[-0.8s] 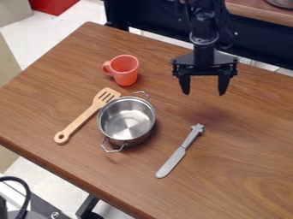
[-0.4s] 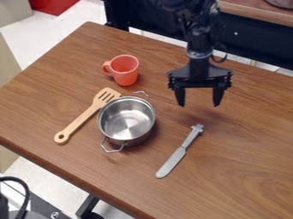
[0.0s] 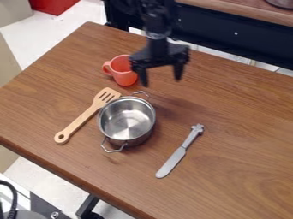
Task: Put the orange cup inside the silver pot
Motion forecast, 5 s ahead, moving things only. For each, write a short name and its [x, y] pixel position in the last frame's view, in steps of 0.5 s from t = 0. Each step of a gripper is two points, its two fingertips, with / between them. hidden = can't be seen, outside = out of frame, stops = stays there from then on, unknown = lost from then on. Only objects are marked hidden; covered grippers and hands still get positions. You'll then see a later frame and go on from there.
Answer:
orange cup: [123, 70] [123, 70] [123, 70] [124, 70] [125, 71] [131, 72] [135, 71] [134, 79] [134, 87] [133, 96] [128, 108]
black robot gripper: [145, 86]/[178, 80] [124, 79]/[155, 70] [104, 72]/[131, 60] [100, 74]/[126, 61] [109, 83]/[133, 70] [118, 83]/[127, 76] [122, 79]/[129, 74] [120, 84]/[127, 81] [117, 90]/[124, 87] [114, 98]/[121, 96] [107, 108]/[115, 109]

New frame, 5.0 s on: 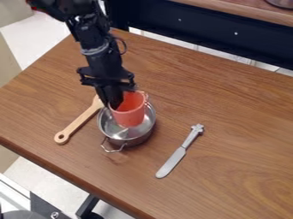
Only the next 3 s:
orange cup: [128, 108] [128, 111] [126, 116] [125, 120] stops
black robot gripper: [107, 108]/[115, 109] [108, 110]/[117, 112] [106, 112]/[124, 116] [104, 113]/[130, 119] [103, 104]/[133, 108] [110, 94]/[142, 94] [132, 90]/[167, 89]

